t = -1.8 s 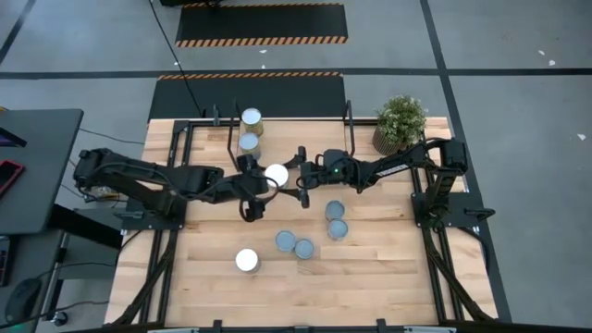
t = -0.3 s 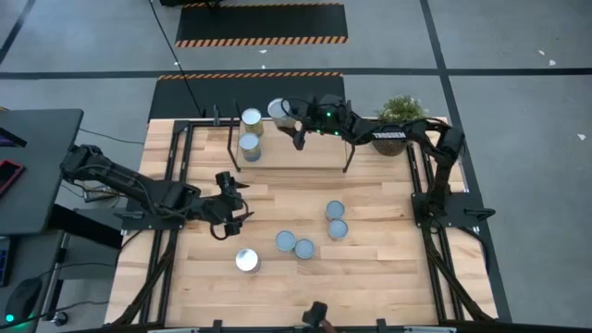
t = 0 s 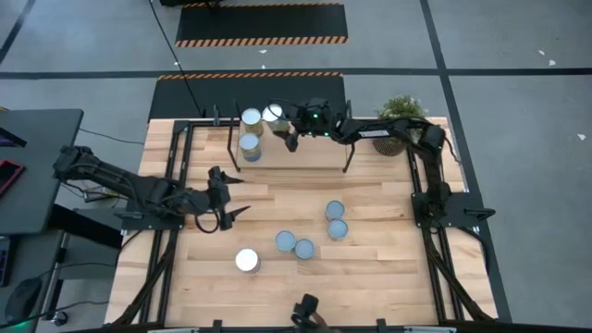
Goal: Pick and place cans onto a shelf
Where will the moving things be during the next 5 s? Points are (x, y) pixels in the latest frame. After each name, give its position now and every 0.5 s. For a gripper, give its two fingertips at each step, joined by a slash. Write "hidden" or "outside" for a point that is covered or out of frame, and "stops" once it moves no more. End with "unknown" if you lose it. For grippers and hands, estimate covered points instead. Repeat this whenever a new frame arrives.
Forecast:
tall can with yellowish label: (275, 118) (276, 127) (285, 133) (284, 133) (284, 132) (285, 130) (283, 130) (282, 130) (277, 133) stops
robot's right gripper: (273, 133)/(280, 118) (275, 139)/(284, 125) (278, 145)/(287, 130) (282, 144)/(291, 127) (290, 143)/(301, 125) (294, 145)/(305, 126) (292, 137)/(304, 119) (295, 130)/(309, 113) (290, 135)/(302, 119) (281, 138)/(291, 120) (278, 133)/(288, 114)

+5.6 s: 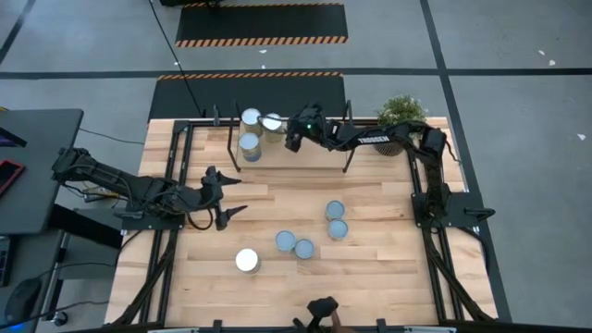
tall can with pale blue label: (248, 261) (248, 261) (248, 261) (248, 261) (248, 261) (248, 261) (248, 261) (248, 261) (249, 258) (250, 246) (260, 228)
robot's left gripper: (242, 182)/(247, 206) (242, 183)/(247, 207) (246, 195)/(246, 220) (243, 216)/(242, 241) (232, 236)/(233, 262) (224, 251)/(229, 276) (235, 247)/(243, 271) (247, 249)/(255, 273) (251, 251)/(257, 270) (255, 231)/(257, 251) (272, 202)/(270, 222)
robot's right gripper: (284, 128)/(295, 110) (282, 125)/(293, 107) (285, 142)/(293, 123) (283, 178)/(287, 154) (291, 195)/(295, 172) (291, 201)/(294, 177) (290, 201)/(294, 177) (290, 201)/(294, 177) (290, 201)/(294, 177) (290, 205)/(293, 181) (287, 208)/(288, 185)

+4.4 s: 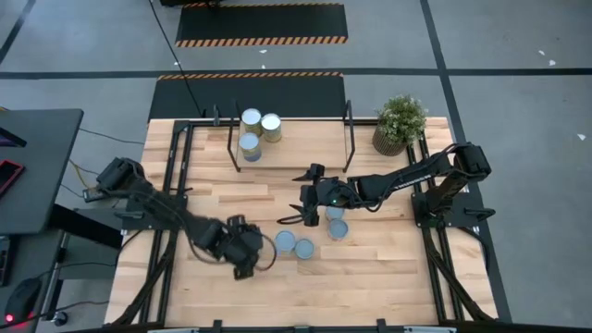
tall can with pale blue label: (248, 250) (258, 232) (268, 213) (277, 199) (277, 199) (281, 196) (285, 193) (286, 192) (288, 193) stops
robot's left gripper: (252, 239)/(255, 259) (268, 207)/(267, 227) (277, 193)/(274, 214) (279, 190)/(278, 210) (279, 190)/(278, 210) (282, 183)/(281, 203) (287, 184)/(284, 204) (286, 183)/(284, 203) (284, 182)/(283, 202) (286, 180)/(286, 200) (286, 174)/(287, 199)
robot's right gripper: (290, 205)/(293, 181) (288, 207)/(289, 184) (284, 210)/(285, 186) (284, 213)/(285, 188) (281, 219)/(282, 194) (280, 214)/(281, 189) (280, 206)/(282, 183) (280, 202)/(282, 182) (284, 204)/(285, 184) stops

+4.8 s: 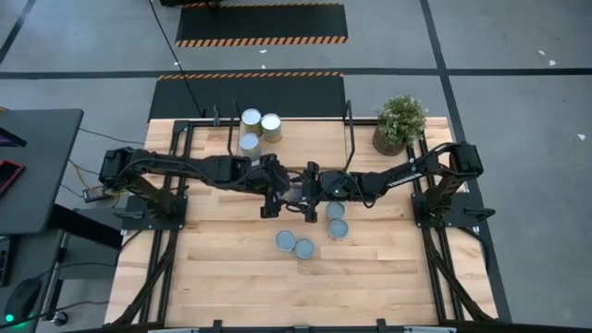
tall can with pale blue label: (290, 192) (291, 195) (292, 197) (292, 198) (290, 195) (292, 189) (292, 182) (284, 171) (274, 156) (270, 153) (270, 152)
robot's left gripper: (285, 173)/(287, 198) (286, 172)/(285, 199) (264, 174)/(265, 200) (271, 175)/(275, 201) (277, 174)/(280, 200) (276, 174)/(279, 201) (253, 177)/(258, 203) (245, 178)/(250, 203) (239, 183)/(242, 208) stops
robot's right gripper: (287, 205)/(288, 185) (288, 207)/(289, 186) (294, 209)/(294, 189) (291, 209)/(291, 188) (288, 209)/(287, 188) (288, 209)/(287, 187) (287, 193)/(289, 172) (276, 183)/(279, 164) (269, 166)/(273, 148) stops

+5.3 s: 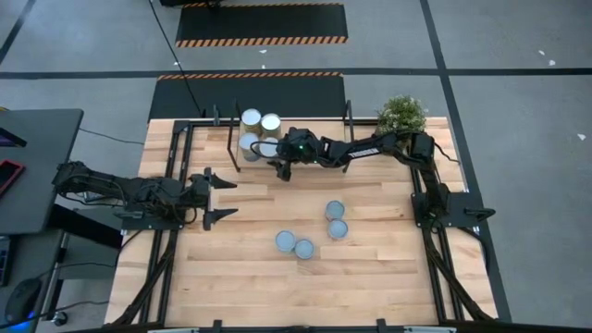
robot's right gripper: (267, 162)/(272, 146) (264, 159)/(270, 143) (268, 161)/(276, 146) (268, 160)/(277, 145) (270, 162)/(279, 144) (274, 163)/(281, 144) (285, 152)/(294, 133) (286, 144)/(295, 125) (285, 139)/(293, 120) (278, 153)/(284, 132) (284, 141)/(292, 121)

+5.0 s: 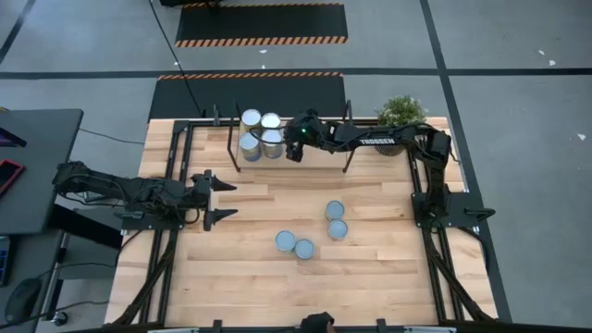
robot's left gripper: (237, 189)/(238, 210) (237, 189)/(238, 210) (237, 189)/(238, 210) (237, 188)/(238, 209) (237, 188)/(238, 209) (237, 188)/(238, 209) (237, 188)/(238, 209) (237, 189)/(238, 209) (235, 176)/(240, 198) stops
robot's right gripper: (284, 141)/(292, 121) (281, 134)/(289, 114) (286, 141)/(293, 121) (272, 156)/(276, 134) (272, 149)/(276, 127) (283, 146)/(286, 125) (286, 143)/(290, 123) (285, 183)/(285, 163) (274, 222)/(276, 199) (269, 237)/(275, 214) (275, 246)/(279, 220)

